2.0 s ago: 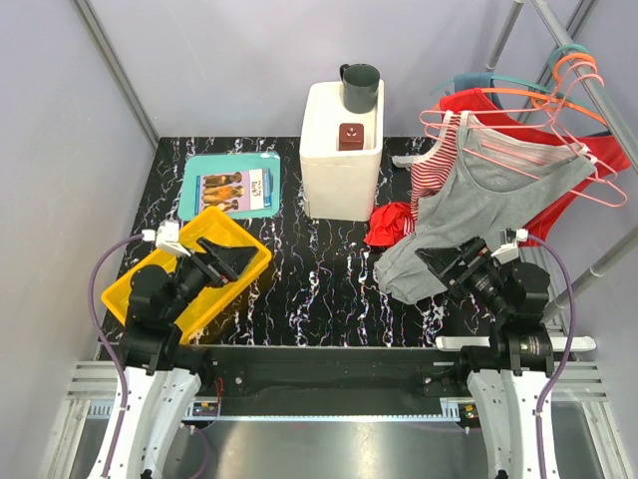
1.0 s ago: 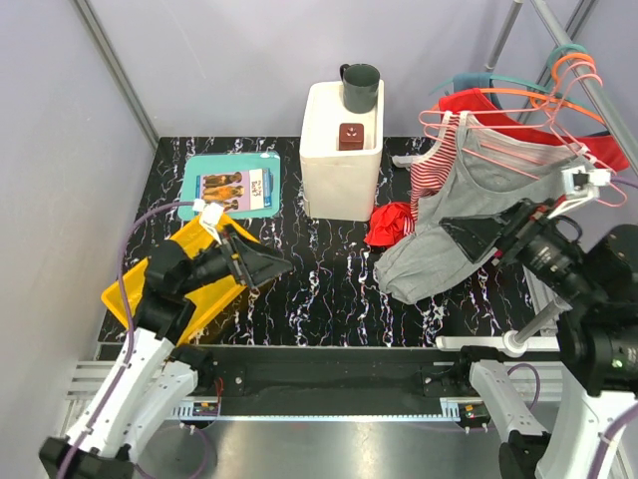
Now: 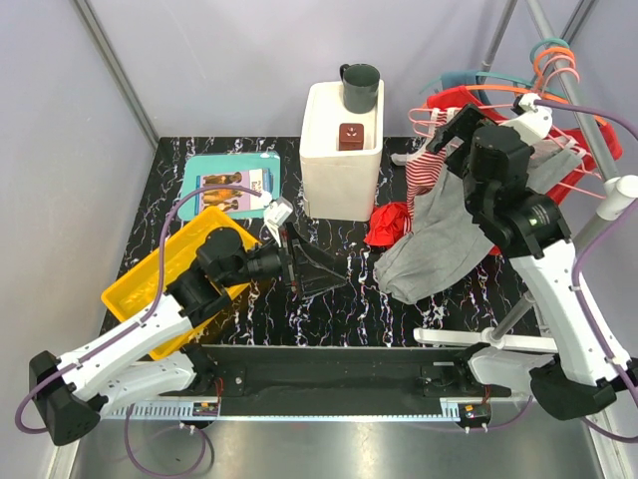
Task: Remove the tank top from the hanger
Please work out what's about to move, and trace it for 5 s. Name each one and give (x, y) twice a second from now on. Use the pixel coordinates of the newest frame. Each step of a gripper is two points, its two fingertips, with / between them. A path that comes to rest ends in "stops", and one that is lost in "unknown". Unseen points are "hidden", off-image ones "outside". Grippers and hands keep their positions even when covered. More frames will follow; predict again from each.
grey tank top: (466, 212) (466, 212) (467, 212) (466, 212) (466, 212) (469, 212) (471, 212) (472, 212) (475, 214) (476, 213) (484, 214)
pink wire hanger: (521, 143) (522, 144) (527, 146) (523, 145) (524, 145) (531, 146) (533, 147) (535, 147) (538, 148) (541, 146) (550, 137)
pink wire hanger: (517, 123) (518, 124) (522, 126) (519, 125) (520, 125) (526, 126) (527, 127) (528, 126) stops
robot's left gripper: (335, 261)/(346, 279) (326, 264)/(334, 286) (356, 286)/(364, 307) (397, 335)/(398, 335) (419, 339)/(419, 339) (424, 343)/(424, 343) (381, 331)/(383, 333) (331, 310)/(337, 318) (295, 285)/(323, 308) (287, 270)/(317, 289) (284, 270)/(312, 290)
robot's right gripper: (444, 130)/(480, 154) (461, 143)/(498, 167) (489, 145)/(529, 158) (472, 149)/(510, 152) (450, 144)/(491, 156) (470, 142)/(511, 162) (474, 128)/(503, 148) (473, 118)/(495, 136) (481, 126)/(499, 142) (488, 121)/(503, 135) (495, 129)/(497, 131)

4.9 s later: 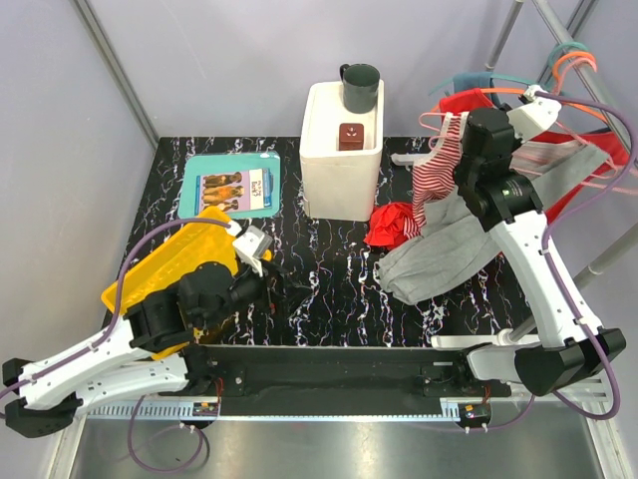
grey tank top: (480, 212) (494, 221) (487, 225) (484, 234) (467, 256) (436, 282) (419, 293) (416, 296) (414, 297) (411, 296) (400, 294)
pink wire hanger: (546, 144) (564, 116) (551, 118) (519, 173) (481, 223) (430, 264) (402, 282) (400, 284) (399, 288) (401, 298) (404, 306)
robot's left gripper: (283, 270)/(312, 290) (285, 271)/(313, 291) (289, 271)/(317, 291) (295, 268)/(322, 288) (304, 272)/(329, 291) (322, 268)/(343, 288) (336, 241)/(358, 258) (363, 237)/(380, 248) (368, 232)/(371, 234) (360, 226)/(360, 226) (329, 186)/(329, 186)
robot's right gripper: (493, 128)/(497, 132) (502, 125)/(503, 127) (487, 142)/(488, 142) (482, 187)/(482, 187) (454, 252)/(454, 252) (423, 315)/(423, 315) (406, 307)/(406, 307) (407, 315)/(407, 315) (410, 327)/(410, 327) (410, 329)/(410, 329) (420, 357)/(420, 357)

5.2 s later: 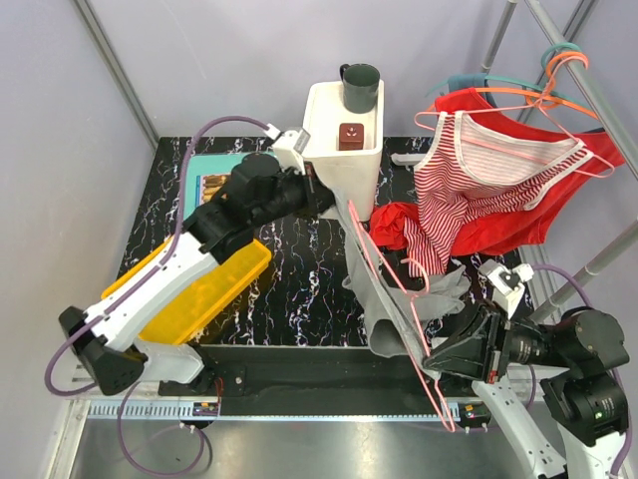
grey tank top: (395, 293) (397, 317) (402, 327) (375, 297) (319, 242) (302, 281) (303, 281) (303, 284) (304, 284) (292, 264) (234, 212)
pink wire hanger: (405, 307) (399, 272) (400, 191) (423, 155) (455, 164) (447, 198) (447, 228) (453, 248) (451, 254) (451, 256) (452, 259)
robot's left gripper: (338, 197)/(338, 197) (354, 247)/(354, 247) (358, 303)/(359, 303) (352, 300)/(352, 301) (278, 170)/(278, 170) (321, 264)/(321, 264) (308, 262)/(311, 263) (279, 248)/(312, 252) (293, 261)/(317, 266) (307, 247)/(308, 247) (215, 190)/(216, 189)
robot's right gripper: (423, 359)/(423, 359) (411, 317)/(411, 317) (395, 235)/(395, 235) (400, 192)/(400, 192) (431, 230)/(431, 230) (431, 258)/(431, 258) (434, 281)/(434, 281) (445, 305)/(445, 305) (442, 309)/(442, 309) stops

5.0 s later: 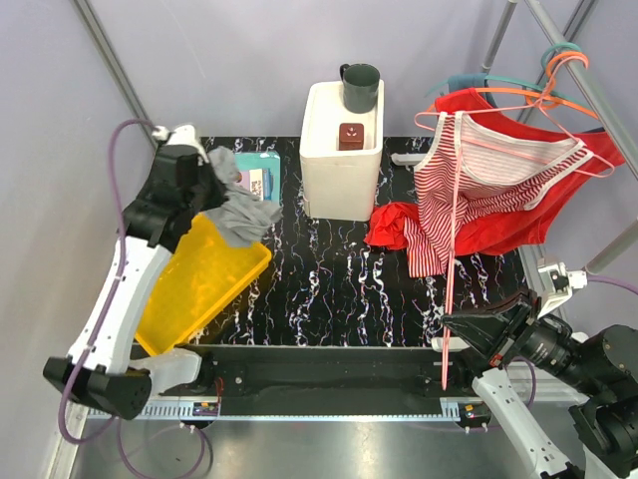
grey tank top: (237, 206) (204, 279) stops
pink wire hanger: (452, 259) (452, 259) (452, 259) (466, 256) (497, 239) (514, 236) (524, 227) (524, 227) (527, 233) (536, 236) (555, 230)
robot's left gripper: (223, 188)/(224, 188) (185, 262)/(185, 261) (171, 274)/(180, 240) (235, 206)/(250, 200) (420, 308)/(437, 358) (435, 307)/(451, 330) (433, 293)/(434, 293) (430, 297)/(430, 297) (432, 305)/(432, 305) (428, 292)/(441, 312) (364, 253)/(385, 283)
robot's right gripper: (444, 314)/(444, 314) (443, 315)/(443, 315) (443, 316)/(443, 316) (449, 302)/(449, 302) (469, 277)/(469, 277) (476, 274)/(476, 274) (461, 286)/(468, 286) (441, 280)/(450, 277) (438, 270)/(443, 269) (443, 259)/(443, 259) (466, 229)/(466, 229)

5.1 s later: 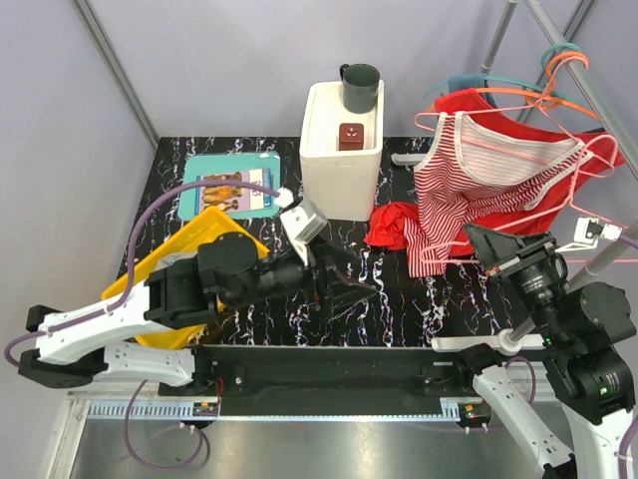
pink wire hanger: (558, 228) (580, 223) (590, 233) (588, 241) (590, 238) (589, 240) (592, 228) (595, 220) (590, 212) (585, 208) (581, 202)
robot's left gripper: (358, 259)/(377, 289) (354, 289)/(368, 318) (346, 288)/(360, 317) (345, 289)/(359, 318) (345, 291)/(359, 320) (335, 284)/(352, 312) (321, 279)/(342, 305) (309, 282)/(331, 307) (315, 286)/(337, 312) (304, 288)/(323, 316) (301, 291)/(318, 319)
robot's right gripper: (468, 224)/(468, 224) (495, 196)/(495, 196) (497, 204)/(496, 208) (510, 243)/(511, 253) (504, 282)/(524, 293) (511, 291)/(542, 290) (443, 226)/(466, 220) (440, 151)/(466, 166) (422, 123)/(447, 143) (434, 107)/(451, 125) (448, 111)/(460, 126)

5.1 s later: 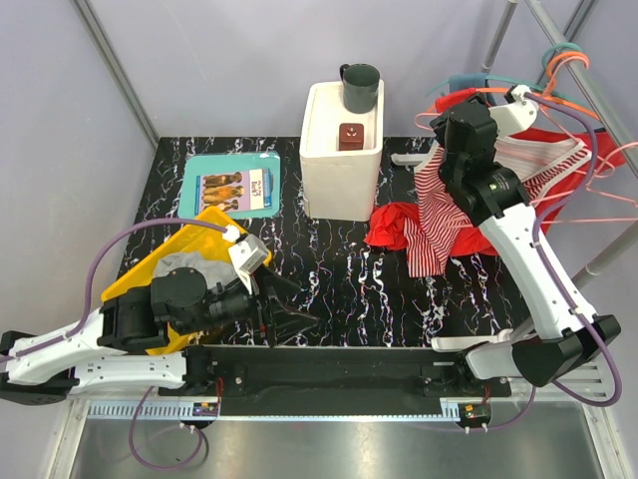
pink wire hanger: (580, 202) (584, 207) (580, 201) (587, 213) (594, 238) (595, 246) (592, 237) (588, 225) (588, 235) (586, 237) (586, 230)
red and white striped tank top: (480, 184) (480, 184) (481, 182) (482, 180) (476, 184) (459, 200) (435, 221) (395, 263) (388, 270) stops
pink wire hanger: (526, 128) (526, 128) (526, 125) (526, 115) (521, 115) (487, 146) (436, 190) (384, 261) (383, 269) (385, 277) (386, 281)
robot's left gripper: (301, 291)/(318, 320) (301, 295)/(318, 324) (299, 296)/(316, 325) (297, 297)/(314, 325) (297, 297)/(315, 325) (297, 296)/(314, 324) (297, 292)/(316, 320) (311, 241)/(340, 261) (326, 217)/(356, 231) (346, 213)/(357, 217) (344, 193)/(344, 193)
robot's right gripper: (452, 111)/(465, 126) (467, 107)/(480, 122) (474, 109)/(479, 116) (473, 111)/(473, 111) (467, 126)/(467, 126) (442, 161)/(442, 161) (405, 230)/(405, 230) (385, 296)/(385, 296) (392, 316)/(392, 316) (395, 324)/(395, 324) (405, 343)/(405, 343)

